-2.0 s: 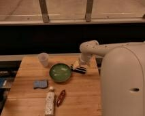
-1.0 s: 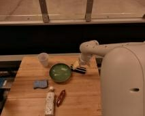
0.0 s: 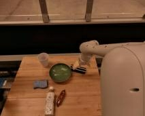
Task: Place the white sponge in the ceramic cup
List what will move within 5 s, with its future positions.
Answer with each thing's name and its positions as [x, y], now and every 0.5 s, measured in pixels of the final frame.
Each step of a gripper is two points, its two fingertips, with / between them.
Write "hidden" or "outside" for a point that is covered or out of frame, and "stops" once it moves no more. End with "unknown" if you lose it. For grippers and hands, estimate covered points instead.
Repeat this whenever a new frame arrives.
robot's right gripper: [74, 69]/[87, 66] [73, 68]/[85, 64] [59, 71]/[72, 64] [48, 77]/[60, 67] [49, 77]/[60, 67] [47, 78]/[58, 68] [38, 79]/[47, 66] [34, 81]/[43, 68] [33, 83]/[42, 70] [33, 86]/[42, 73] [34, 89]/[42, 77]

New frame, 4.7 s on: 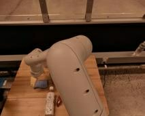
robot's right gripper: [34, 87]/[42, 75] [33, 90]/[42, 78] [33, 93]/[42, 81] [33, 93]/[42, 82] [33, 92]/[42, 80] [31, 86]/[41, 74] [31, 87]/[41, 75] [31, 89]/[39, 77] [30, 90]/[39, 79] [32, 89]/[38, 82] [35, 85]/[36, 84]

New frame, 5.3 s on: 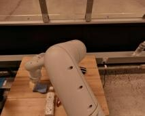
blue-gray sponge: [41, 88] [42, 80] [43, 71] [44, 65] [45, 63] [46, 62] [47, 60] [43, 57] [41, 55] stops
robot's right gripper: [35, 86]/[36, 85] [35, 83]/[35, 82] [36, 69]/[36, 68] [39, 58]/[40, 57] [39, 57]/[40, 56] [41, 57]/[41, 56] [42, 54]/[42, 53] [38, 52]/[38, 51] [36, 51]/[36, 50] [36, 50]/[37, 49] [36, 49]/[37, 48]

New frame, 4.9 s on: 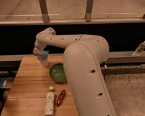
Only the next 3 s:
robot's right gripper: [36, 49]/[37, 49] [35, 48]/[35, 47] [34, 49]/[34, 48] [34, 49]/[34, 49] [34, 50]/[34, 50] [33, 52]/[35, 49] [31, 56]/[38, 45]

